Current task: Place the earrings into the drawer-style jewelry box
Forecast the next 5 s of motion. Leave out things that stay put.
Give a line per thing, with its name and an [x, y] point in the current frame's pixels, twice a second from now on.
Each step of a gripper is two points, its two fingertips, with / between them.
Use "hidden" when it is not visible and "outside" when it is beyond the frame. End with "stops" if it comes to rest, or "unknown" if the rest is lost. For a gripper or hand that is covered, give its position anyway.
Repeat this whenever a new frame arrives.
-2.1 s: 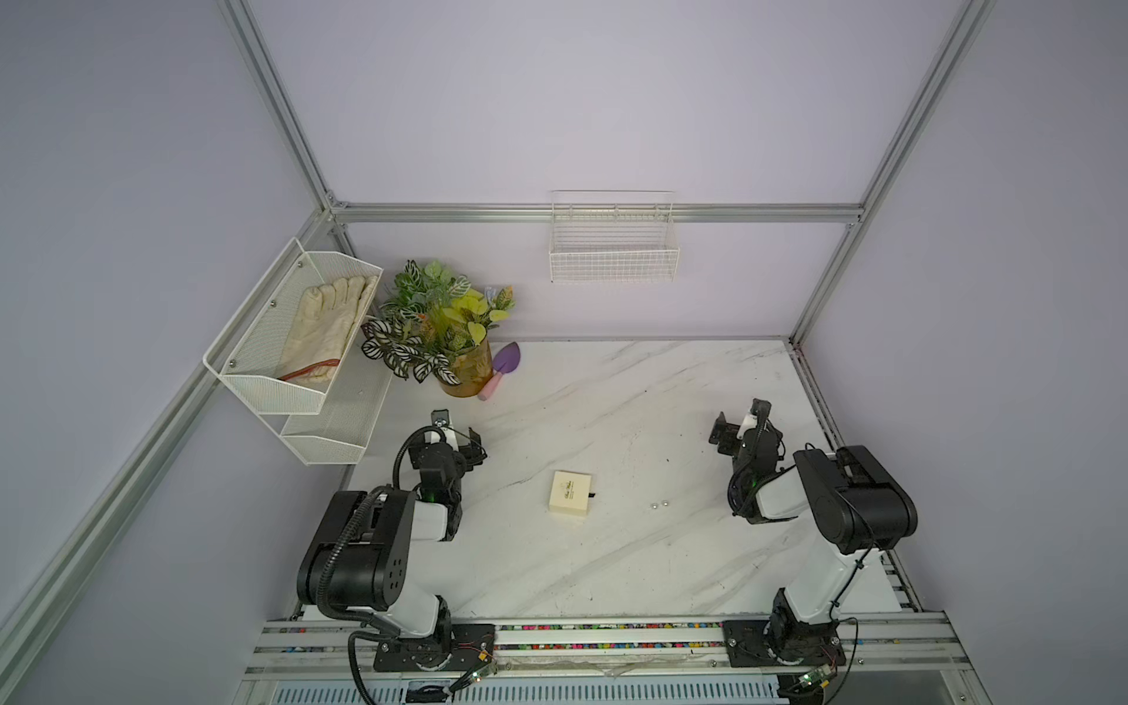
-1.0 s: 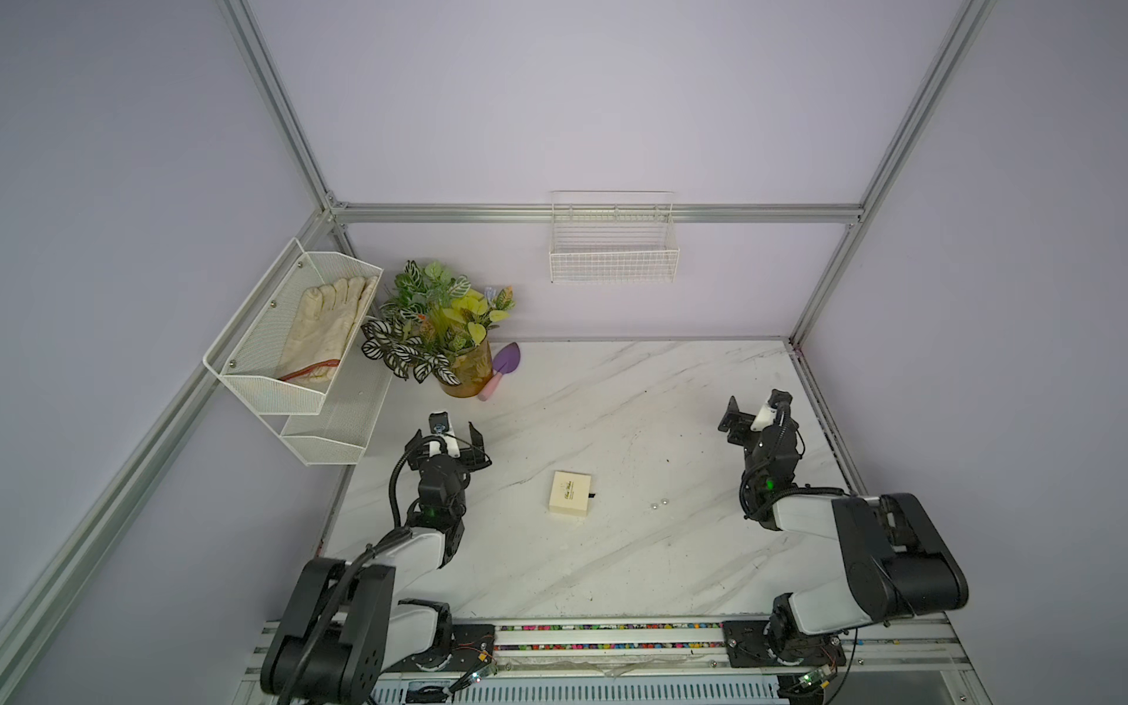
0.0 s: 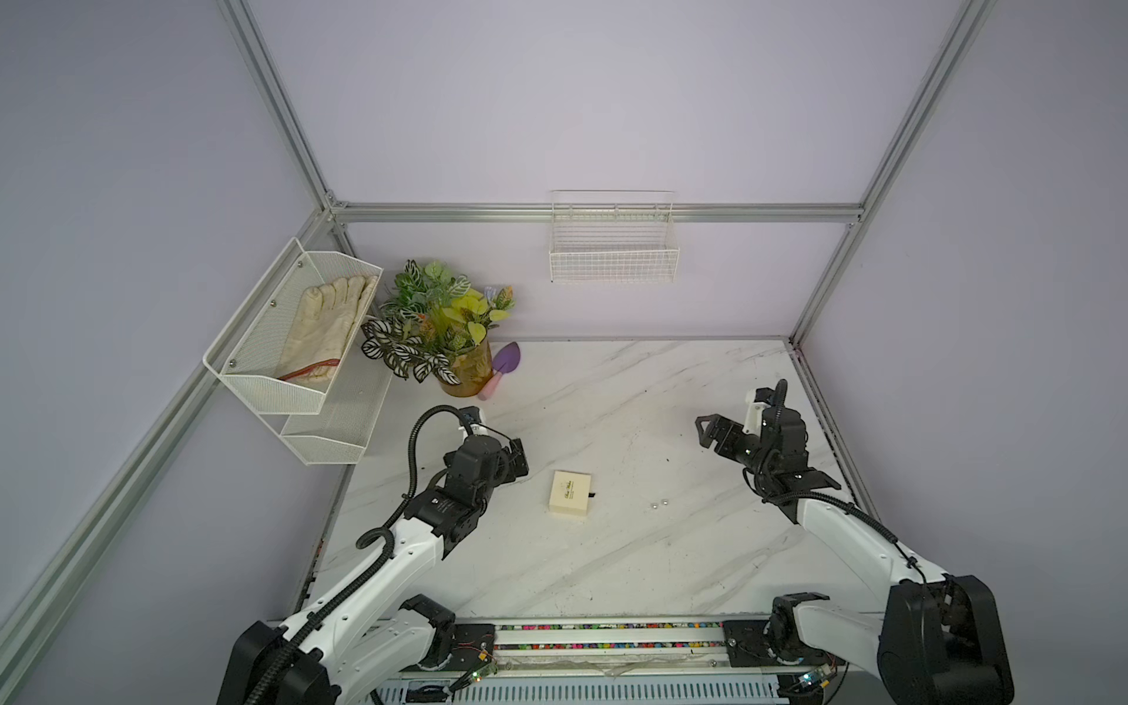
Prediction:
robot's left gripper: [473, 451]/[518, 442] [523, 478]/[564, 478] [535, 494]/[561, 490] [539, 496]/[556, 491] [547, 491]/[559, 488] stops
robot's right gripper: [697, 420]/[728, 433] [629, 472]/[644, 476] [610, 485]/[621, 490] [606, 485]/[615, 489] [598, 488]/[606, 492] [594, 492]/[600, 496] [590, 492]/[594, 495] [589, 493]/[590, 493] [594, 492]/[594, 492] [609, 495]/[610, 495] [619, 497]/[620, 498]

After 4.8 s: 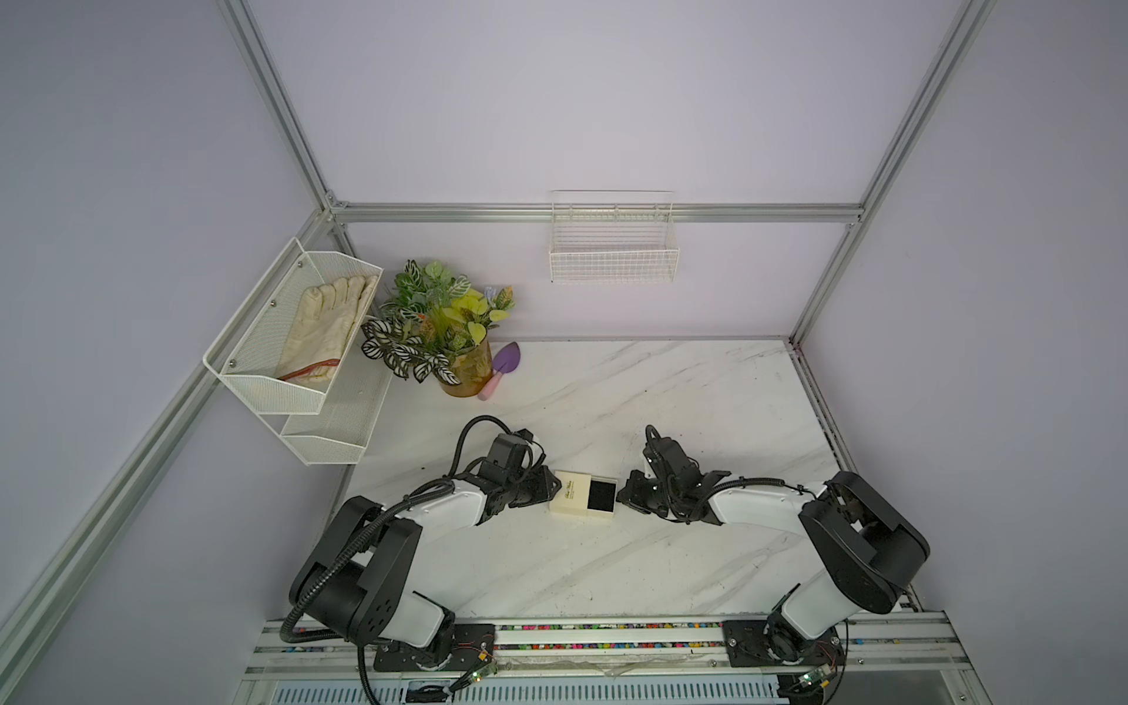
robot's left gripper: [551, 488]/[560, 486] [551, 488]/[560, 486] [551, 489]/[560, 486] [545, 491]/[562, 487] [530, 476]/[557, 471] stops
robot's right gripper: [618, 497]/[619, 497] [621, 497]/[622, 497] [621, 497]/[624, 498] [630, 486]/[640, 489] [647, 493]/[658, 493] [642, 499]/[653, 498] [640, 503]/[652, 502] [639, 506]/[652, 505] [644, 510]/[657, 509] stops

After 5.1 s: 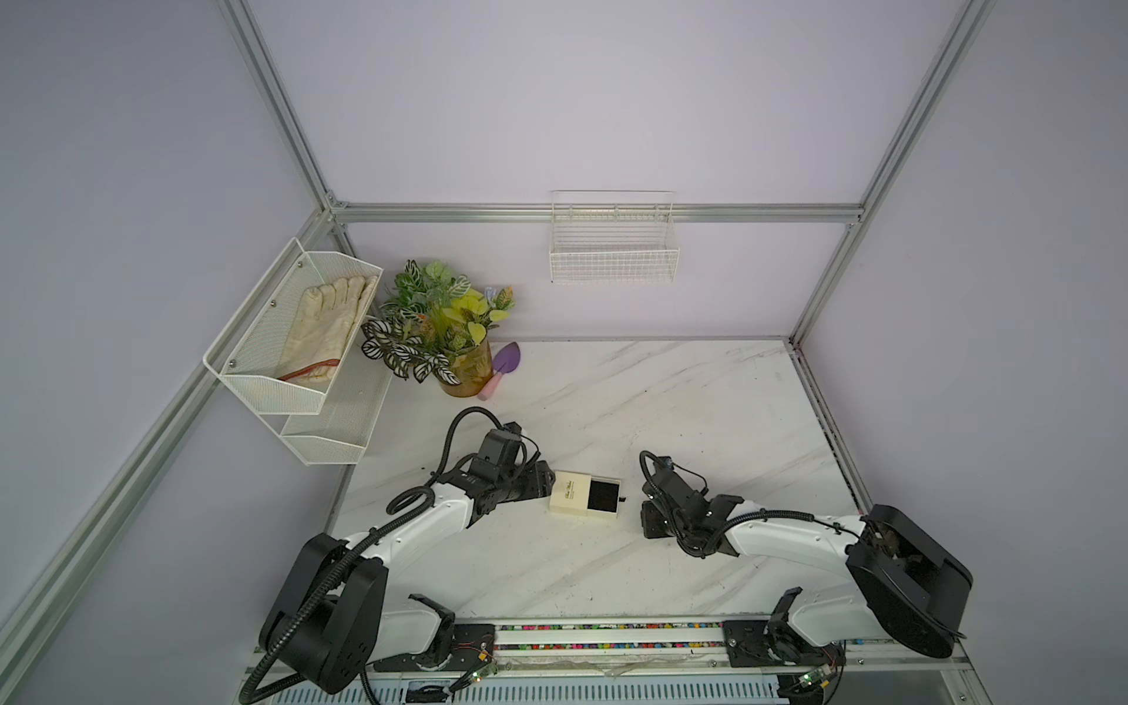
robot's left gripper: [527, 483]/[554, 478] [527, 484]/[554, 479] [527, 484]/[554, 479] [528, 484]/[555, 480] [528, 485]/[555, 480] [528, 485]/[555, 480] [528, 485]/[555, 480] [528, 485]/[555, 480] [533, 472]/[559, 469] [540, 469]/[564, 470] [563, 487]/[586, 493]
robot's right gripper: [642, 515]/[656, 514] [639, 518]/[653, 517] [641, 518]/[652, 517] [642, 515]/[653, 515] [642, 517]/[651, 517] [644, 516]/[650, 517] [647, 518]/[653, 518] [652, 505]/[657, 505] [635, 505]/[640, 504] [602, 512]/[604, 509] [588, 509]/[590, 505]

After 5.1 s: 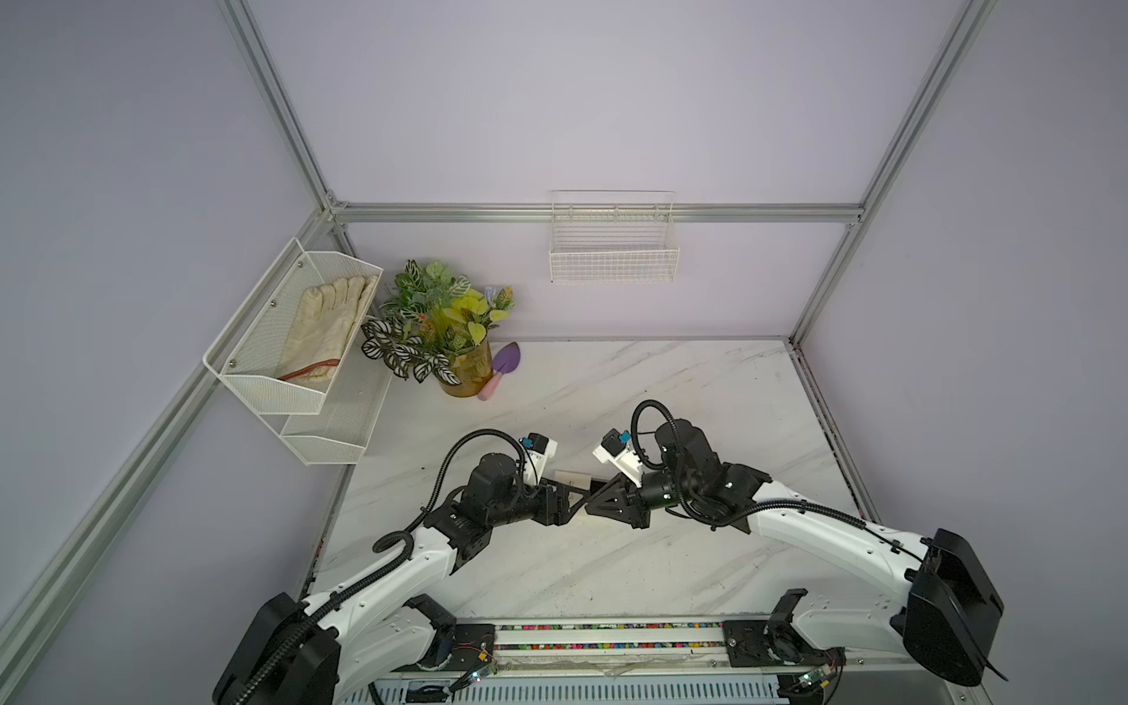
robot's left gripper: [566, 488]/[589, 495] [570, 492]/[592, 500] [571, 494]/[593, 503] [529, 480]/[557, 481] [524, 494]/[555, 494] [528, 489]/[559, 489] [536, 484]/[566, 485] stops
robot's right gripper: [587, 510]/[588, 506] [587, 510]/[588, 507] [589, 502]/[590, 499] [593, 485]/[596, 484] [595, 495]/[598, 496] [599, 491]/[602, 492] stops

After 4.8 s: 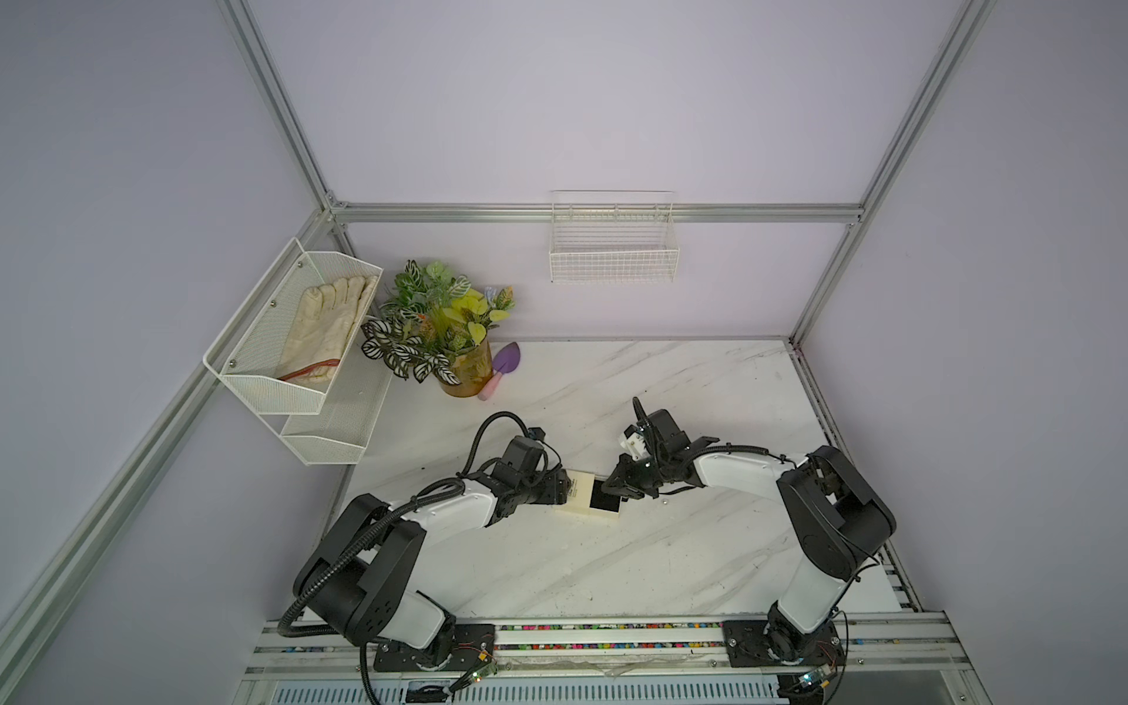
robot's left gripper: [541, 484]/[570, 485] [541, 484]/[570, 485] [541, 484]/[570, 485] [541, 484]/[570, 485] [541, 484]/[570, 485] [542, 481]/[573, 482] [544, 461]/[575, 462] stops
robot's right gripper: [603, 489]/[607, 490] [604, 488]/[608, 490] [605, 489]/[609, 490] [602, 486]/[611, 490] [604, 482]/[616, 486] [627, 470]/[640, 473] [655, 482]/[669, 484] [663, 495]/[680, 500] [658, 497]/[675, 504] stops

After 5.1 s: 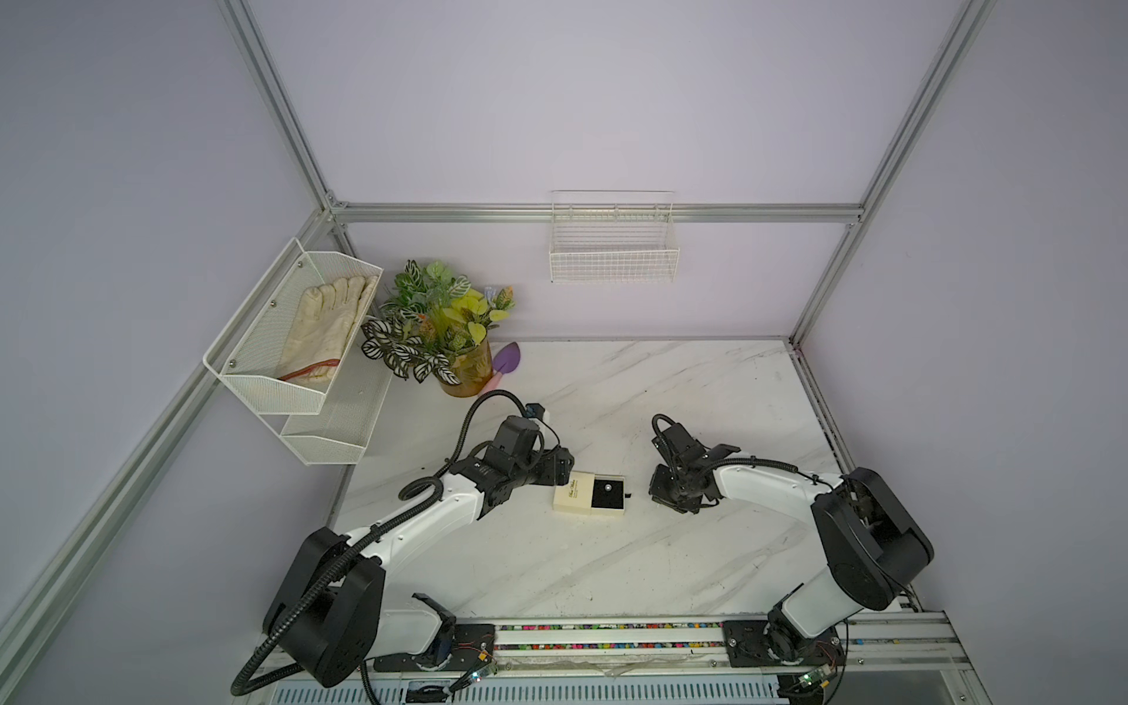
robot's left gripper: [541, 459]/[573, 461] [541, 461]/[573, 462] [541, 460]/[573, 462] [541, 460]/[573, 462] [541, 460]/[573, 462] [541, 460]/[573, 462] [539, 461]/[570, 462] [534, 473]/[565, 472] [538, 485]/[566, 484] stops
robot's right gripper: [655, 495]/[666, 501] [656, 496]/[665, 500] [657, 498]/[667, 501] [657, 498]/[666, 501] [659, 499]/[665, 501] [663, 494]/[668, 496] [631, 488]/[635, 487] [608, 492]/[612, 490] stops

